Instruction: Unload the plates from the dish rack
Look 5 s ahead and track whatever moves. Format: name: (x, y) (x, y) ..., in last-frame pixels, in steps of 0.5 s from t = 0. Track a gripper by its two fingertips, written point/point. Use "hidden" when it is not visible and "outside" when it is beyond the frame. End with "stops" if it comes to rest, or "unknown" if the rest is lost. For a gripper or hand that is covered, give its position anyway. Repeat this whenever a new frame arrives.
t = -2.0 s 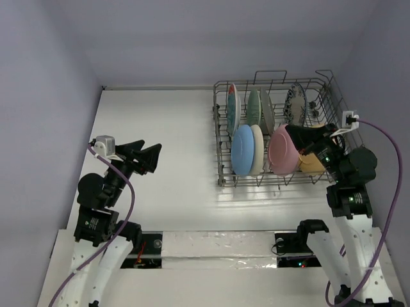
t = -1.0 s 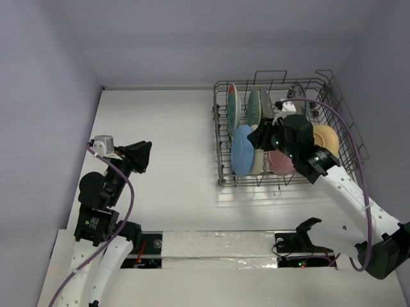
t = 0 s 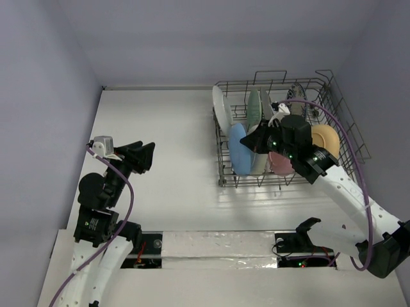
blue plate: (240, 149) (252, 105) (185, 145) (188, 180) (185, 185) stops
red and teal flower plate: (222, 111) (224, 116) stops
left gripper: (141, 142)/(154, 143) (140, 142)/(153, 143) (133, 142)/(135, 142) (127, 141)/(130, 142) (131, 142)/(133, 142) (135, 142)/(138, 142) (138, 141)/(141, 141) stops
right gripper: (240, 141)/(243, 139) (248, 108)/(250, 105) (174, 152)/(177, 148) (170, 186)/(172, 180) (184, 183)/(182, 168) (237, 152)/(247, 138) (254, 146)/(267, 135) (253, 146)/(256, 144) (251, 143)/(254, 140) (249, 139)/(252, 136) (249, 139)/(252, 136)

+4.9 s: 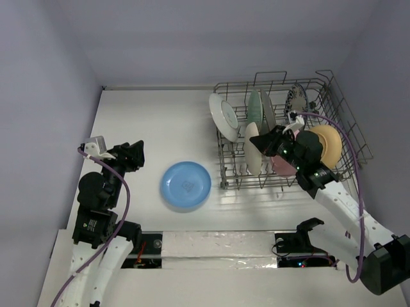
cream plate: (253, 149) (252, 148) (266, 120) (245, 116) (198, 149) (190, 180) (186, 187) stops
pink plate: (286, 151) (286, 150) (286, 150) (286, 150) (286, 150) (286, 150) (286, 150) (286, 150) (285, 149) (283, 148) (287, 131)
left gripper: (139, 141)/(142, 141) (140, 141)/(143, 141) (141, 141)/(144, 141) (140, 140)/(143, 141) (135, 140)/(138, 140) stops
right gripper: (249, 139)/(252, 137) (250, 136)/(253, 134) (266, 118)/(269, 115) (243, 119)/(246, 117) (187, 151)/(189, 147) (165, 181)/(168, 173) (200, 162)/(209, 151) (264, 137)/(274, 132) (288, 141)/(295, 143) (283, 138)/(286, 136) (282, 124)/(285, 122)

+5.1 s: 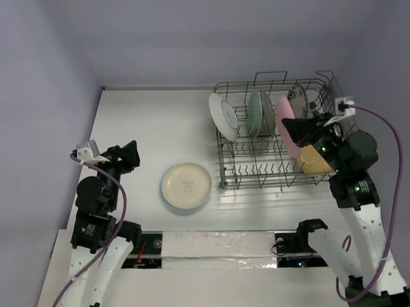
pink plate: (288, 127) (196, 158) (186, 179) (188, 184) stops
left gripper: (133, 141)/(136, 141) (131, 141)/(134, 141) (129, 141)/(132, 141) (129, 141)/(132, 141) (133, 143)/(139, 143) (126, 150)/(143, 149) (128, 152)/(146, 152) stops
right gripper: (282, 120)/(284, 118) (180, 161)/(183, 157) (165, 185)/(165, 180) (191, 174)/(187, 160) (300, 146)/(305, 135) (310, 137)/(319, 146) (317, 130)/(326, 138) (318, 134)/(327, 140) (317, 136)/(326, 142) (319, 137)/(327, 143) (316, 140)/(324, 146)

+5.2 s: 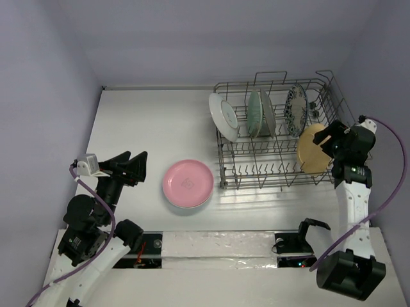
yellow plate: (315, 148) (311, 149) (310, 149) (318, 150) (316, 153) (316, 152) (313, 152) (308, 152) (305, 151) (307, 149) (289, 135)
blue patterned plate: (296, 109) (291, 112) (286, 115) (286, 116) stops
right gripper: (314, 141)/(322, 147) (314, 136)/(317, 138) (314, 128)/(316, 131) (317, 116)/(319, 118) (323, 123)/(323, 133) (318, 133)/(324, 140) (315, 137)/(322, 142) (312, 134)/(315, 139) (303, 132)/(306, 134) (305, 129)/(307, 130) (282, 119)/(285, 119)

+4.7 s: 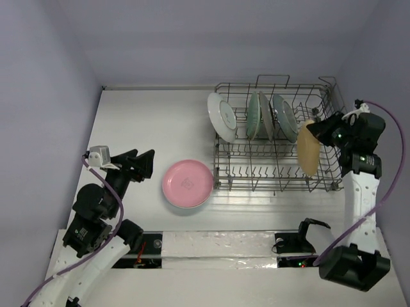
yellow plate: (308, 148) (276, 127) (194, 147) (185, 176) (186, 179) stops
red and teal flower plate: (222, 118) (222, 118) (222, 118) (222, 118) (222, 118) (222, 118) (222, 118) (227, 113) (230, 110) (234, 96) (203, 90)
left gripper: (136, 150)/(154, 150) (135, 148)/(152, 147) (126, 146)/(131, 146) (114, 148)/(120, 145) (115, 148)/(124, 145) (117, 148)/(128, 145) (119, 148)/(131, 145) stops
right gripper: (306, 126)/(309, 128) (266, 115)/(269, 114) (175, 145)/(177, 142) (158, 178)/(158, 173) (182, 155)/(190, 152) (195, 131)/(221, 123) (204, 125)/(220, 114) (221, 112)/(227, 110) (226, 110)/(231, 108) (238, 98)/(242, 96) (219, 87)/(222, 89)

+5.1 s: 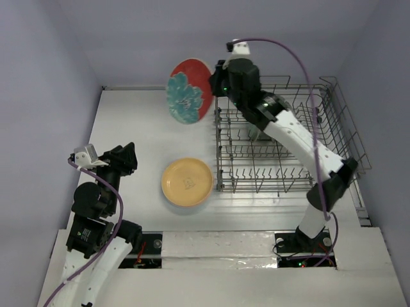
red and teal flower plate: (190, 91) (145, 133) (142, 141) (146, 145) stops
right gripper: (210, 86)/(213, 89) (160, 120)/(163, 123) (157, 129)/(160, 132) (158, 139)/(169, 141) (171, 104)/(174, 114) (248, 116)/(259, 116) (251, 134)/(262, 134) (254, 128)/(264, 129) (256, 127)/(267, 129) (249, 130)/(260, 132) (250, 129)/(258, 129)

